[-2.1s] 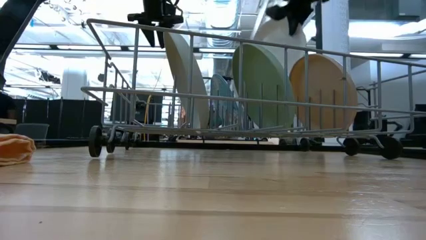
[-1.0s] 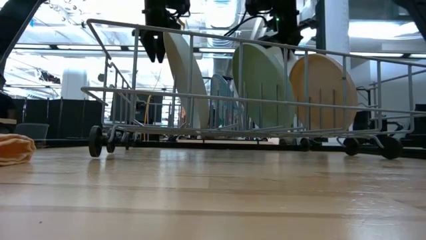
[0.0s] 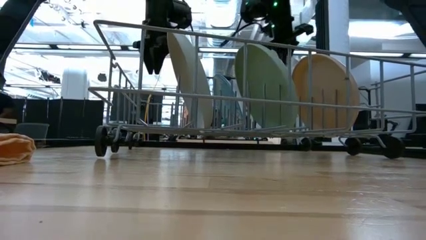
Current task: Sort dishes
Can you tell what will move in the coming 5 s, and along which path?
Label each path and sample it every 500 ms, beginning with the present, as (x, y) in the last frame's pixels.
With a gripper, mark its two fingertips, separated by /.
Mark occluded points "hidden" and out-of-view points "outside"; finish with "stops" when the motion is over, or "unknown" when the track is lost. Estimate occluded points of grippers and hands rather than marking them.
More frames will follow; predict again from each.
wire dish rack: (255, 96) (256, 96) (256, 96) (256, 95) (256, 95) (255, 95) (252, 95) (252, 95) (251, 95) (244, 93) (232, 91)
white plate: (271, 81) (269, 69) (271, 72) (272, 73) (272, 74) (271, 76) (269, 81) (271, 78) (273, 76) (274, 74) (273, 72)
cream plate: (190, 82) (192, 82) (192, 82) (192, 81) (192, 81) (191, 81) (188, 81) (188, 81) (187, 81) (180, 79) (169, 77)
green plate: (266, 89) (267, 89) (267, 89) (267, 89) (267, 88) (266, 88) (264, 89) (264, 88) (264, 88) (258, 87) (250, 86)
plain orange plate: (326, 94) (326, 94) (326, 94) (326, 94) (326, 94) (325, 94) (323, 94) (323, 94) (322, 94) (317, 94) (308, 93)
blue plate: (227, 103) (228, 103) (228, 103) (227, 103) (226, 103) (225, 103) (224, 103) (223, 102) (223, 102) (217, 102) (208, 101)
left gripper: (150, 75)/(157, 74) (149, 79)/(156, 79) (140, 90)/(145, 88) (138, 93)/(143, 92) (140, 92)/(145, 89) (142, 89)/(149, 84) (142, 88)/(149, 83) (138, 87)/(144, 83) (135, 85)/(139, 83) (125, 86)/(129, 85) (113, 89)/(116, 88)
right gripper: (284, 69)/(288, 67) (284, 57)/(288, 54) (286, 59)/(290, 57) (287, 60)/(291, 57) (287, 61)/(291, 58) (286, 63)/(290, 61) (285, 69)/(289, 66) (286, 66)/(290, 63) (288, 63)/(292, 60) (286, 60)/(290, 58) (284, 59)/(288, 56)

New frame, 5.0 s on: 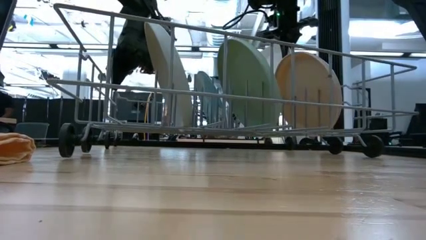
white plate: (273, 72) (273, 72) (273, 71) (273, 69) (270, 63) (260, 62) (253, 67) (251, 70) (251, 70) (252, 71) (257, 67)
left gripper: (113, 89)/(116, 88) (125, 73)/(129, 72) (142, 53)/(146, 52) (133, 63)/(136, 62) (126, 69)/(129, 69) (112, 81)/(115, 80) (106, 88)/(110, 86) (109, 88)/(112, 87) stops
right gripper: (284, 59)/(288, 56) (283, 58)/(287, 56) (283, 58)/(287, 55) (282, 56)/(286, 53) (278, 51)/(282, 47) (268, 47)/(272, 44) (262, 51)/(266, 48) (262, 55)/(266, 53) (262, 55)/(266, 52) (264, 56)/(268, 53) (268, 51)/(272, 49)

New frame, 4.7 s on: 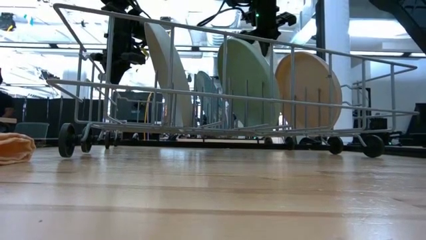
white plate: (252, 71) (260, 65) (264, 66) (266, 71) (267, 74) (266, 71) (265, 66) (264, 61) (265, 49) (259, 34) (249, 17)
left gripper: (111, 89)/(114, 87) (112, 89)/(115, 88) (112, 89)/(115, 87) (112, 89)/(115, 87) (112, 89)/(115, 87) (112, 91)/(116, 89) (113, 93)/(116, 92) (113, 95)/(117, 94) (118, 59)/(122, 57) (168, 43)/(175, 34) (205, 38)/(216, 23)
right gripper: (264, 57)/(268, 54) (270, 48)/(274, 45) (274, 51)/(278, 48) (275, 56)/(279, 53) (277, 58)/(281, 56) (275, 54)/(279, 51) (273, 48)/(277, 46) (270, 43)/(274, 40) (268, 44)/(272, 41) (272, 23)/(277, 19) (269, 4)/(273, 2)

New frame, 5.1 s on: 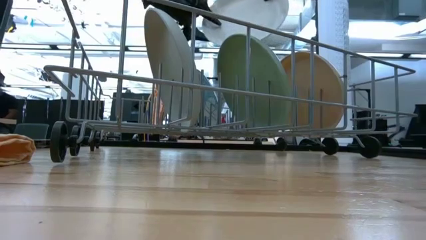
white plate: (246, 13) (249, 16) (246, 7) (248, 8) (250, 10) (246, 46) (243, 61) (244, 63) (246, 62) (248, 62) (251, 63)
left gripper: (209, 41)/(221, 25) (217, 30)/(222, 28) (218, 25)/(222, 23) (221, 23)/(225, 20) (224, 21)/(228, 17) (223, 41)/(226, 38) (222, 47)/(226, 44) (223, 48)/(227, 44) (225, 46)/(228, 42) (214, 49)/(217, 46) (185, 59)/(188, 56)
right gripper: (266, 1)/(270, 0) (268, 1)/(272, 0) outside outside outside outside outside outside outside (257, 39)/(263, 36) (259, 41)/(264, 38)

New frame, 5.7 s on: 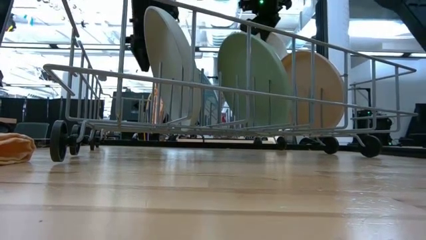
wire dish rack: (228, 85) (228, 84) (230, 85) (230, 85) (230, 85) (231, 85) (234, 85) (247, 83) stops
white plate: (256, 64) (256, 66) (256, 71) (256, 71) (256, 70) (256, 69) (256, 71) (260, 71) stops
cream plate: (173, 69) (174, 69) (175, 69) (176, 69) (176, 69) (176, 69) (179, 69) (190, 66) stops
green plate: (254, 83) (255, 82) (255, 83) (256, 83) (256, 83) (256, 83) (259, 83) (268, 81) stops
plain orange plate: (310, 92) (311, 91) (311, 91) (311, 91) (311, 91) (312, 91) (315, 91) (324, 91) stops
orange patterned plate: (160, 97) (159, 96) (155, 95) (152, 95) (151, 94) (150, 93) (152, 93) (168, 94) stops
left gripper: (144, 72)/(148, 71) (135, 87)/(140, 86) (128, 91)/(132, 89) (124, 87)/(128, 85) (120, 81)/(125, 80) (117, 79)/(122, 78) (118, 89)/(122, 88) (102, 92)/(106, 91) (106, 89)/(109, 88) (109, 87)/(113, 86) (112, 88)/(118, 87)
right gripper: (261, 44)/(266, 41) (261, 46)/(266, 43) (262, 51)/(266, 49) (261, 52)/(266, 49) (260, 50)/(265, 48) (260, 50)/(265, 47) (262, 52)/(267, 49) stops

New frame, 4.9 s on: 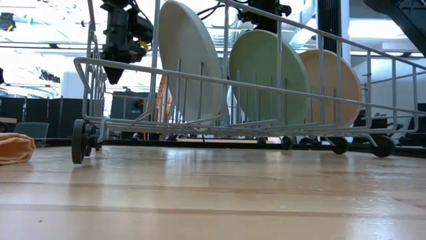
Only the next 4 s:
wire dish rack: (250, 83) (249, 83) (242, 85) (242, 85) (246, 84) (249, 82) (253, 75) (255, 67) (255, 67)
cream plate: (192, 66) (190, 67) (186, 70) (188, 69) (197, 64) (215, 59) (241, 52) (254, 45) (254, 45)
green plate: (270, 81) (269, 81) (263, 83) (264, 83) (272, 82) (286, 80) (304, 77) (312, 72) (313, 72)
plain orange plate: (326, 91) (324, 91) (317, 92) (318, 92) (322, 92) (328, 92) (338, 91) (343, 89) (344, 89)
blue plate: (209, 98) (208, 98) (206, 99) (206, 99) hidden hidden (209, 89) (214, 81) (214, 81)
orange patterned plate: (169, 94) (169, 94) (167, 95) (167, 95) (165, 93) (167, 89) (172, 81) (175, 75) (175, 76)
left gripper: (111, 85)/(116, 84) (117, 95)/(126, 95) (123, 86)/(130, 88) (123, 97)/(129, 101) (116, 97)/(121, 98) (111, 94)/(115, 93) (109, 87)/(113, 85) (110, 80)/(114, 79) (111, 80)/(114, 79)

